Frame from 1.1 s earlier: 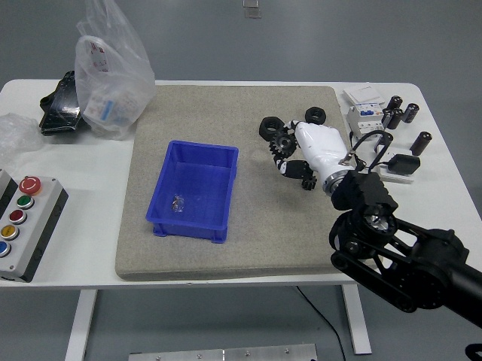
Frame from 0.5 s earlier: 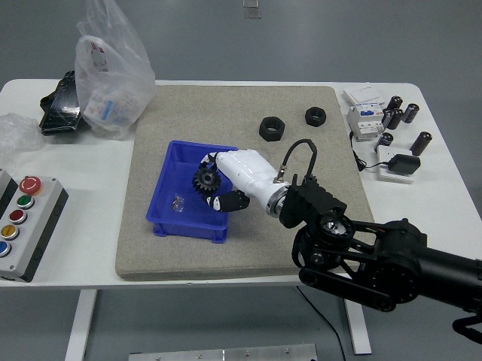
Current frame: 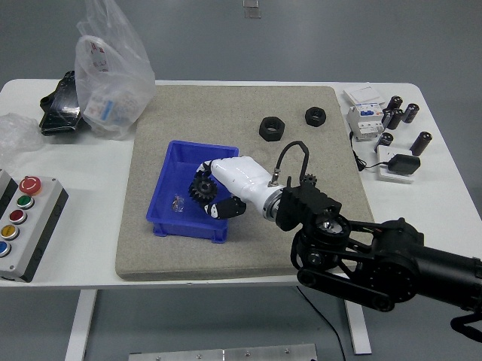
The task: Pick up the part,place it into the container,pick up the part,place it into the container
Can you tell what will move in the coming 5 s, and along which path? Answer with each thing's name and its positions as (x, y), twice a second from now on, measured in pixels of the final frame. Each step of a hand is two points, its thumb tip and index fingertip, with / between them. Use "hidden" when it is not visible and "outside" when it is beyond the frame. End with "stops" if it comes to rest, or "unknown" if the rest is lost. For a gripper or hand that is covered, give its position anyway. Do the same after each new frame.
large black gear: (203, 190) (198, 190) (191, 193) stops
small black gear: (309, 182) (309, 182) (309, 182) (309, 182) (305, 179) (275, 166) (207, 181) (194, 213) (177, 219) stops
white and black robot hand: (203, 205)/(197, 174) (229, 189)/(227, 153) (273, 165)/(278, 120) (301, 195)/(307, 162) (302, 188)/(304, 168) (273, 175)/(272, 157) (209, 186)/(204, 167) (206, 196)/(197, 169) (236, 149)/(235, 121) (326, 134)/(327, 109) (379, 143)/(371, 112)

